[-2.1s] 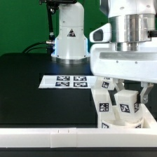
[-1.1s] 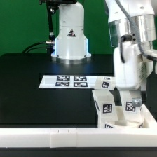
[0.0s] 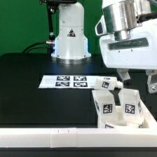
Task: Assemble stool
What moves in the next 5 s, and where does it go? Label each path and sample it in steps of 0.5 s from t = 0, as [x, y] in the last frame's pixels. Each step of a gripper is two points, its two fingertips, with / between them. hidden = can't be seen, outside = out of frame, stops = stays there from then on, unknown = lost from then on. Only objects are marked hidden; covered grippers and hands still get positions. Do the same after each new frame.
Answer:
white stool leg: [131, 107] [131, 107] [131, 107] [131, 107] [131, 108] [130, 108] [130, 108] [131, 107] [134, 107] [140, 109] [141, 109]
white stool leg: [105, 107] [105, 107] [105, 107] [105, 107] [105, 107] [104, 107] [103, 105] [102, 105] [103, 107] [105, 109] [106, 109]
gripper: [130, 88]/[150, 91] [125, 83]/outside [121, 85]/[152, 81] [122, 87]/[146, 81] [128, 105]/[134, 95] [128, 103]/[135, 98] [122, 101]/[137, 99] [124, 99]/[141, 100] [128, 98]/[140, 102] [140, 98]/[140, 104] [137, 90]/[150, 101]

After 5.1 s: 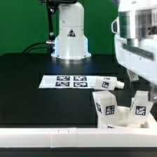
white stool leg: [141, 109] [141, 109] [141, 109] [141, 109] [140, 109] [139, 109] [134, 109] [127, 110] [119, 110] [110, 110] [109, 109]
white stool leg: [106, 109] [106, 109] [106, 109] [106, 109] [106, 109] [106, 108] [104, 101] [106, 96] [110, 94] [116, 94] [116, 96]
round white stool seat: [121, 121] [121, 121] [121, 121] [121, 121] [121, 121] [121, 121] [121, 118] [120, 117] [121, 117] [121, 118] [121, 120]
gripper: [136, 88]/[155, 98] [132, 89]/outside [133, 92]/outside [135, 95]/[154, 87] [144, 106]/[148, 95] [143, 108]/[147, 101] [132, 106]/[144, 102] [125, 106]/[142, 106] [113, 105]/[130, 109] [101, 102]/[110, 109] [98, 98]/[110, 109]

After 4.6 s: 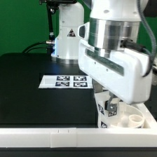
gripper: [100, 101]/[107, 108] [98, 91]/[112, 103] [100, 68]/[116, 76] [102, 62]/[114, 69] [103, 63]/[114, 70] [106, 61]/[114, 66] [104, 66]/[108, 71] [100, 70]/[101, 74] [106, 72]/[107, 77] [103, 80]/[104, 87] [100, 85]/[102, 89]

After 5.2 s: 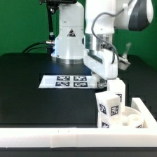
white stool leg: [104, 81] [98, 74] [93, 69] [92, 71] [80, 72] [57, 82] [58, 87] [65, 90] [66, 90] stops
gripper: [96, 83]/[100, 86] [91, 75]/[101, 76] [88, 77]/[98, 78] [86, 78]/[97, 78] [85, 77]/[95, 78] [46, 89]/[58, 89] [50, 92]/[62, 93] [57, 90]/[76, 91] [54, 80]/[77, 80] [56, 78]/[79, 79] [54, 92]/[77, 89]

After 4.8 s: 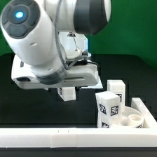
white stool leg: [66, 90] [66, 90] [66, 90] [66, 90] [66, 89] [66, 89] [66, 89] [66, 89] [66, 89] [66, 89] [69, 88]
gripper: [53, 93]/[76, 90] [56, 92]/[79, 91] [56, 93]/[78, 93] [54, 93]/[76, 95] [62, 93]/[67, 94] [68, 79]/[68, 79] [64, 83]/[79, 84] [55, 81]/[78, 81] [56, 85]/[78, 87] [56, 85]/[77, 87] [57, 86]/[79, 88]

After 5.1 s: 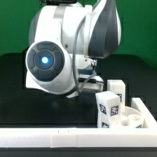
white stool leg: [69, 88] [73, 87] [73, 82] [77, 69] [93, 48] [114, 52] [134, 56] [145, 60] [149, 78] [143, 88] [142, 91]
gripper: [58, 87]/[80, 89] [61, 86]/[80, 87] [68, 81]/[79, 82] [72, 71]/[84, 72] [86, 49]/[100, 49] [104, 47]/[119, 46] [116, 49]/[132, 48] [137, 59]/[153, 58] [140, 78]/[156, 77] [134, 89]/[150, 89] [133, 93]/[149, 93]

